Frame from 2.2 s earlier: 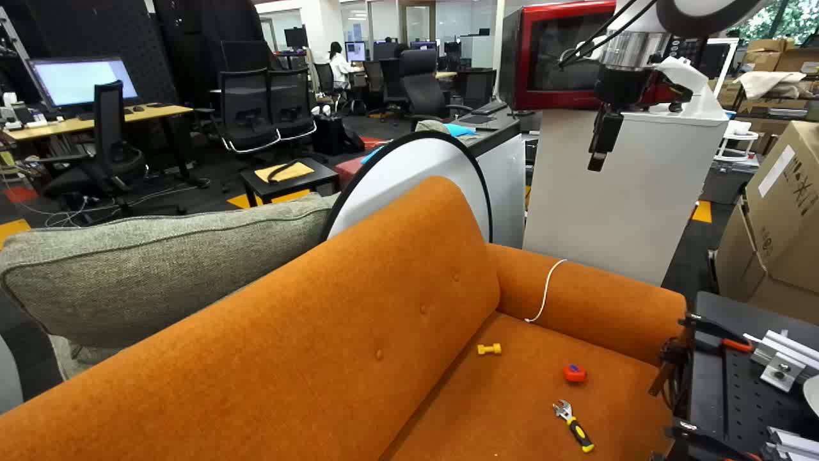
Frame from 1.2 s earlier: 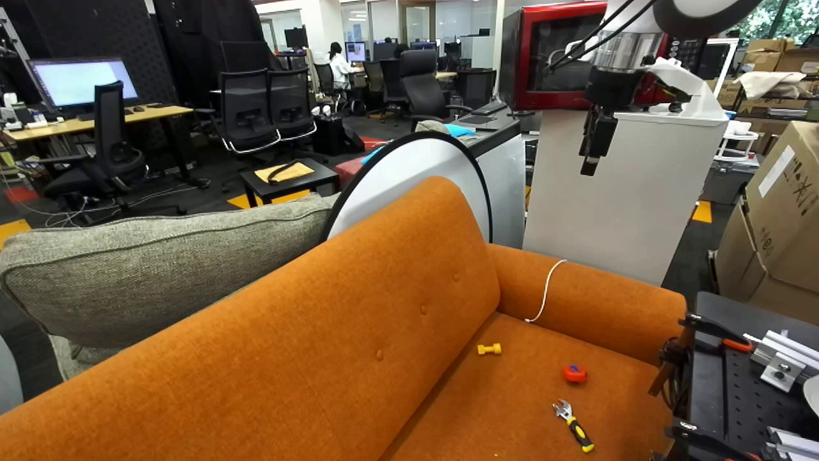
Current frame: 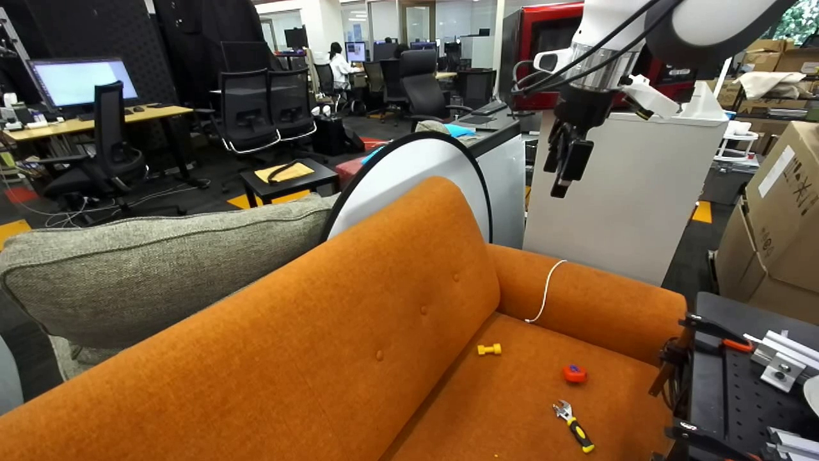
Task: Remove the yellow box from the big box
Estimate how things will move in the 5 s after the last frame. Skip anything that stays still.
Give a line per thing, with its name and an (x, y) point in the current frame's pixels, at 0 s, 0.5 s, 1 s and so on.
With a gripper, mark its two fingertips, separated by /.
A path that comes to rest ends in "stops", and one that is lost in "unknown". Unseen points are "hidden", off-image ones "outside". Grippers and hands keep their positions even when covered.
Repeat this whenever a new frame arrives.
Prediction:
gripper: (548, 169)/(556, 193) (503, 240)/(529, 272) (477, 290)/(510, 325) (476, 290)/(509, 324) (457, 333)/(498, 373) (428, 394)/(475, 434) (422, 399)/(468, 439) (434, 438)/outside outside outside outside

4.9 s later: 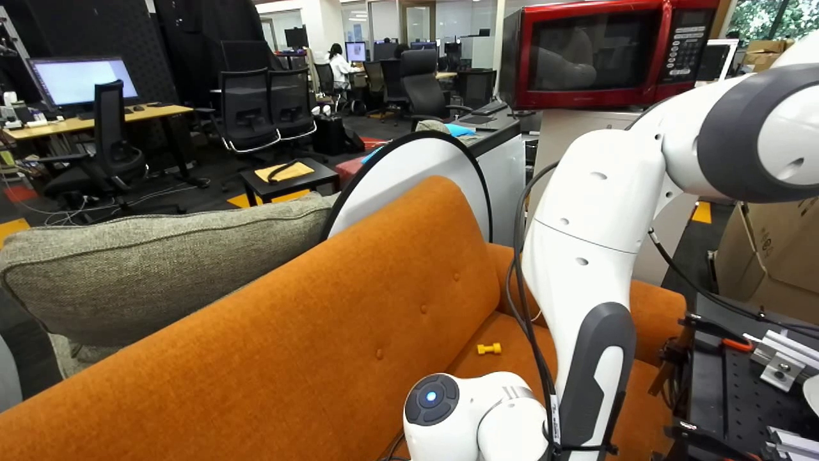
gripper: outside outside outside outside outside outside outside outside outside outside (478, 426)/(493, 451)

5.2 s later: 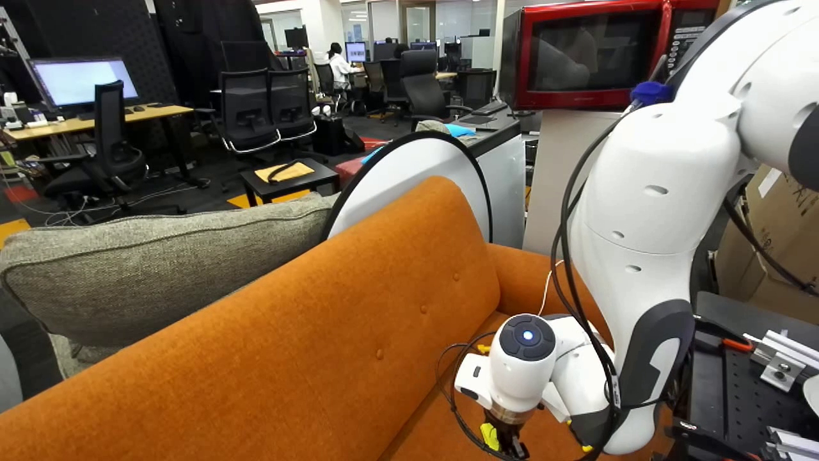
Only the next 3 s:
small yellow box: (493, 437) (499, 443) (504, 451) (506, 457) hidden hidden hidden
gripper: (489, 424)/(501, 449) (500, 427)/(507, 453) (500, 441)/outside (497, 448)/outside (493, 450)/outside (493, 443)/outside (489, 428)/outside

